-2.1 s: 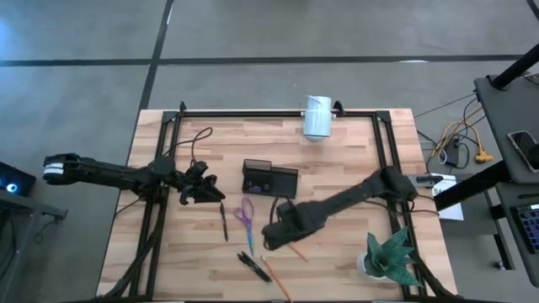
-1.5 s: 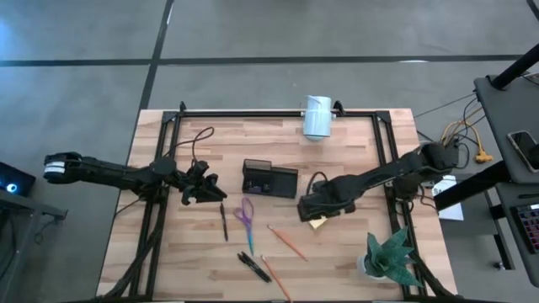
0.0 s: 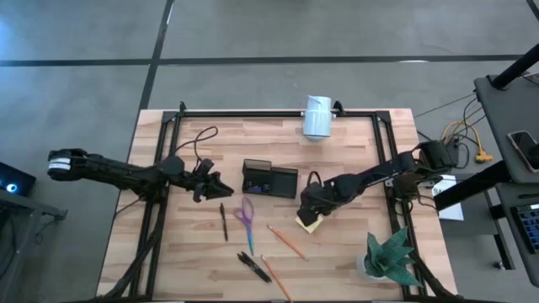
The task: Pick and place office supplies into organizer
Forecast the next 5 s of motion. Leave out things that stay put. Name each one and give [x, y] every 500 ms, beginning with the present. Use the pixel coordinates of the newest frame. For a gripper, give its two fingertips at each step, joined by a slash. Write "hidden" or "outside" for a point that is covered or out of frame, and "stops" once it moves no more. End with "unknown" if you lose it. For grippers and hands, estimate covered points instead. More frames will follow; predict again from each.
robot's left gripper: [233, 191]/[231, 193] [233, 190]/[231, 192] [234, 189]/[232, 191] [233, 192]/[230, 194] [235, 183]/[234, 184] [236, 183]/[235, 183] [238, 174]/[237, 174] [243, 172]/[242, 172] [243, 176]/[241, 176] [242, 183]/[241, 183] [242, 185]/[240, 185]
robot's right gripper: [307, 218]/[318, 212] [306, 215]/[318, 211] [301, 216]/[313, 213] [293, 216]/[304, 212] [293, 217]/[303, 211] [293, 214]/[303, 207] [290, 206]/[301, 201] [289, 203]/[301, 199] [285, 204]/[295, 197] [288, 214]/[294, 203] [303, 235]/[310, 224]

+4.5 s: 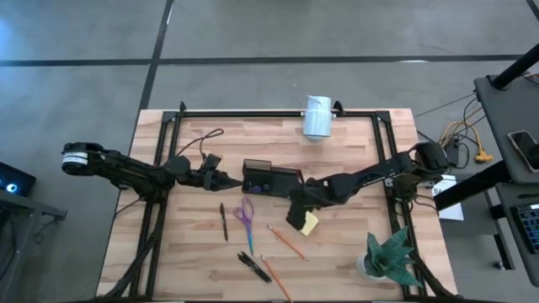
robot's left gripper: [242, 183]/[241, 183] [242, 185]/[240, 185] [241, 185]/[239, 186] [241, 185]/[239, 186] [241, 185]/[239, 186] [241, 185]/[240, 185] [242, 185]/[240, 185] [245, 196]/[242, 198] [262, 202]/[262, 205] [276, 221]/[276, 222] [290, 229]/[290, 229]
robot's right gripper: [288, 214]/[294, 203] [303, 235]/[310, 224] [307, 235]/[308, 221] [309, 227]/[318, 220] [307, 226]/[317, 220] [307, 218]/[315, 211] [304, 222]/[311, 215] stops

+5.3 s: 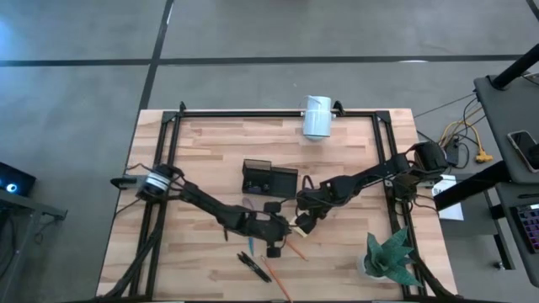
yellow sticky note pad: [303, 225] [303, 226] [305, 227] [306, 225] [300, 183] [287, 181] [280, 185] hidden [291, 187] stops
robot's left gripper: [292, 231]/[292, 231] [292, 229]/[292, 230] [293, 227]/[293, 228] [291, 224]/[291, 224] [265, 206]/[266, 206] [244, 187]/[244, 188] [238, 182]/[239, 183] [238, 187]/[238, 187] [255, 213]/[255, 214] [270, 227]/[267, 233] [271, 222]/[268, 229]
robot's right gripper: [304, 225]/[310, 219] [301, 226]/[307, 221] [299, 228]/[303, 223] [302, 225]/[302, 224] [302, 186]/[302, 186] [285, 176]/[285, 176] [280, 179]/[286, 179] [292, 211]/[298, 202] [313, 269]/[316, 260] [312, 271]/[316, 260] [306, 270]/[312, 261]

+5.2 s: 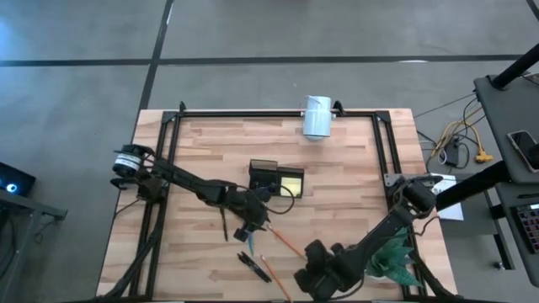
robot's right gripper: [310, 268]/[312, 266] [315, 272]/[315, 272] [312, 258]/[312, 258] [311, 259]/[311, 259] [306, 260]/[307, 260] stops

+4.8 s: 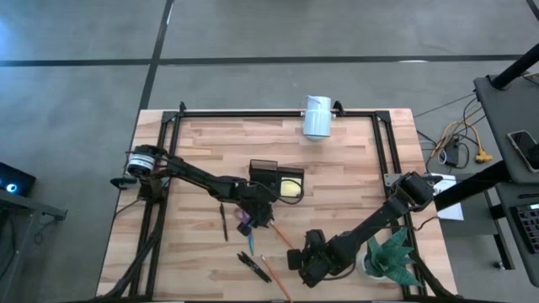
orange pencil: [287, 242] [287, 242] [287, 242] [287, 241] [288, 240] [288, 240] [289, 239] [289, 240] [289, 240] [285, 232] [269, 188]
robot's left gripper: [274, 220]/[270, 225] [274, 220]/[270, 225] [274, 220]/[270, 225] [276, 216]/[272, 222] [277, 216]/[273, 222] [276, 216]/[272, 222] [281, 216]/[277, 222] [278, 217]/[274, 223] [278, 219]/[276, 221] [277, 219]/[276, 220] [270, 189]/[270, 190]
robot's right gripper: [304, 259]/[304, 259] [303, 260]/[303, 260] [303, 261]/[303, 261] [303, 261]/[303, 261] [303, 259]/[303, 259] [302, 260]/[302, 260] [302, 260]/[302, 260] [302, 260]/[302, 260] [302, 260]/[302, 260] [302, 260]/[302, 260] [313, 243]/[314, 243]

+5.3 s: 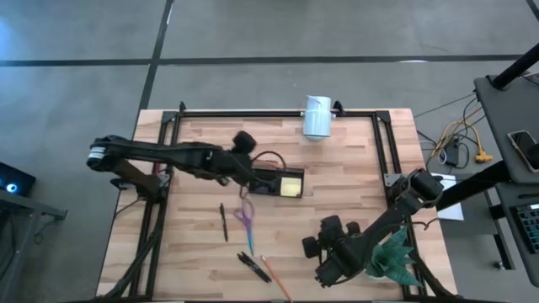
orange pencil: [259, 162] [256, 164] [254, 165] [254, 169] [258, 172] stops
robot's left gripper: [247, 152]/[246, 153] [224, 147]/[223, 147] [225, 152]/[224, 152] [237, 157]/[237, 157] [240, 156]/[237, 161] [232, 171]/[231, 180] [237, 206]/[237, 215] [217, 212]/[217, 222] [206, 206]/[206, 215] [204, 206]/[204, 215] [210, 210]/[210, 219]
robot's right gripper: [321, 231]/[321, 231] [321, 228]/[321, 228] [321, 229]/[321, 229] [321, 229]/[321, 229] [320, 229]/[320, 229] [308, 249]/[308, 249] [285, 272]/[289, 267] [271, 291]/[276, 285] [273, 291]/[279, 286] [272, 280]/[279, 276] [313, 246]/[320, 244]

